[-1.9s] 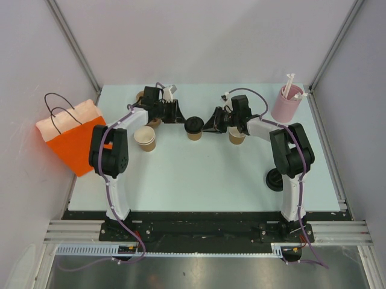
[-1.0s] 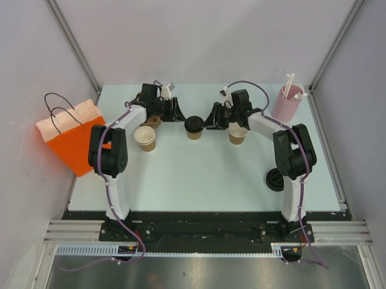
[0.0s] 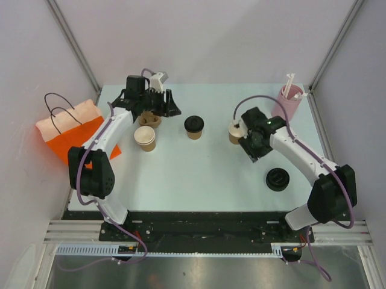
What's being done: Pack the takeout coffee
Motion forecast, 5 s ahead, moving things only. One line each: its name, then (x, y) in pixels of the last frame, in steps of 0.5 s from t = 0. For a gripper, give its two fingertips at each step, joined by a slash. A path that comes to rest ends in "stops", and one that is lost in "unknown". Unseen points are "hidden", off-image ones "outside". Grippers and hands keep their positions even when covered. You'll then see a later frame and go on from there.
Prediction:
black cup lid: (277, 179) (278, 179) (278, 179) (278, 179) (280, 179) (280, 179) (276, 170) (264, 148) (254, 135) (245, 130) (241, 127)
robot's left gripper: (172, 110)/(180, 112) (172, 116)/(180, 117) (174, 116)/(181, 118) (174, 116)/(181, 118) (175, 117)/(181, 118) (176, 117)/(182, 118) (176, 118)/(182, 119) (175, 117)/(181, 118) (177, 114)/(184, 115) stops
robot's right gripper: (254, 160)/(262, 154) (266, 177)/(272, 172) (269, 180)/(273, 177) (269, 180)/(272, 177) (272, 181)/(274, 178) (273, 183)/(276, 180) (273, 182)/(273, 182) (263, 163)/(263, 163) (240, 120)/(241, 120) (236, 128)/(237, 128) (236, 128)/(236, 127)

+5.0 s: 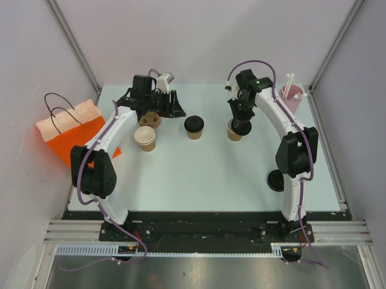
black cup lid: (241, 126) (239, 119) (238, 121) (237, 123) stops
robot's left gripper: (179, 114)/(186, 114) (185, 116)/(191, 117) (185, 117)/(191, 118) (185, 117)/(191, 118) (185, 117)/(191, 118) (185, 117)/(191, 118) (185, 117)/(191, 118) (185, 117)/(191, 118) (185, 117)/(191, 118) (204, 111)/(210, 113) (222, 121)/(227, 122)
robot's right gripper: (236, 126)/(236, 126) (233, 119)/(234, 119) (232, 121)/(233, 121) (231, 124)/(231, 124) (233, 122)/(233, 122) (232, 124)/(233, 124) (232, 127)/(232, 127) (228, 128)/(233, 127) (227, 124)/(234, 122) (258, 115)/(263, 116) (254, 119)/(257, 120)

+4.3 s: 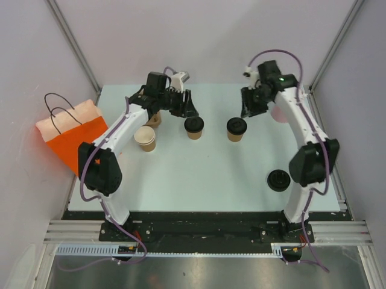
black cup lid: (236, 126) (236, 126) (236, 126) (236, 126) (236, 126) (236, 126) (236, 126) (233, 127) (225, 130) (224, 133) (222, 132)
brown paper cup: (236, 131) (236, 131) (235, 131) (235, 131) (235, 131) (235, 131) (235, 131) (232, 132) (225, 135) stops
robot's left gripper: (192, 113)/(199, 115) (221, 118)/(226, 120) (223, 121)/(228, 122) (223, 123)/(227, 124) (225, 125)/(227, 125) (225, 125)/(227, 125) (226, 127)/(227, 127) (225, 128)/(226, 128) (219, 142)/(219, 142) (217, 149)/(217, 149) (217, 146)/(217, 146)
robot's right gripper: (242, 116)/(249, 115) (255, 120)/(259, 121) (251, 121)/(254, 123) (247, 125)/(249, 125) (246, 125)/(247, 125) (245, 125)/(247, 125) (245, 126)/(245, 126) (244, 125)/(244, 125) (233, 127)/(233, 127) (232, 130)/(232, 130) (230, 125)/(231, 125)

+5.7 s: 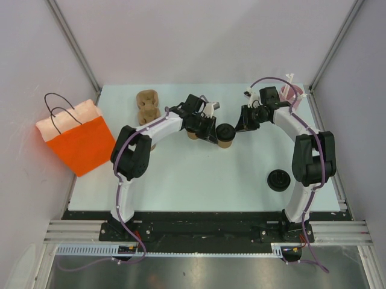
robot's left gripper: (216, 142)/(218, 143) (217, 138)/(219, 139) (216, 121)/(219, 121) (216, 125)/(218, 126) stops
robot's right gripper: (235, 131)/(236, 131) (236, 130)/(239, 131) (235, 129)/(240, 129) (234, 134)/(238, 135) (233, 137)/(237, 138) (232, 138)/(234, 138) (233, 139)/(234, 139) (233, 139)/(234, 139) (233, 138)/(235, 140) (236, 137)/(240, 139) (239, 125)/(242, 125)

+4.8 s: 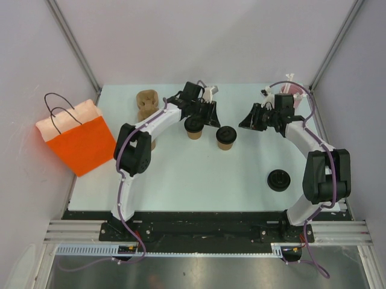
robot's left gripper: (217, 126)/(220, 126) (216, 136)/(218, 136) (216, 138)/(218, 138) (216, 138)/(217, 138) (216, 138)/(217, 138) (216, 133)/(218, 134) (216, 130)/(219, 131) (215, 129)/(217, 129) (212, 122)/(219, 124) (183, 101)/(192, 103) (175, 108)/(184, 110)
robot's right gripper: (240, 125)/(243, 126) (237, 131)/(240, 131) (235, 132)/(237, 133) (236, 133)/(236, 133) (236, 133)/(236, 133) (237, 134)/(237, 134) (238, 135)/(239, 136) (237, 132)/(239, 132) (227, 128)/(235, 126) (218, 137)/(223, 133) (222, 138)/(222, 137)

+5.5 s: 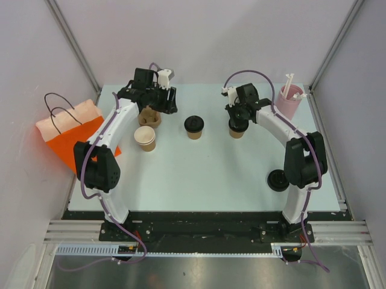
orange paper bag: (78, 138) (78, 138) (78, 138) (78, 138) (76, 137) (73, 136) (71, 121) (114, 98) (170, 115) (170, 153) (174, 155)
robot's left gripper: (166, 107)/(176, 110) (159, 109)/(170, 113) (121, 102)/(140, 111) (71, 125)/(96, 129) (69, 124)/(91, 131) (80, 125)/(85, 127) (73, 107)/(73, 107) (113, 70)/(113, 70) (166, 113)/(166, 113) (175, 149)/(175, 149) (182, 152)/(183, 157)
robot's right gripper: (232, 124)/(233, 124) (229, 125)/(237, 121) (223, 118)/(239, 108) (218, 128)/(233, 117) (220, 130)/(236, 118) (221, 133)/(237, 122) (222, 136)/(239, 124) (233, 131)/(253, 123) (254, 125)/(275, 124) stops

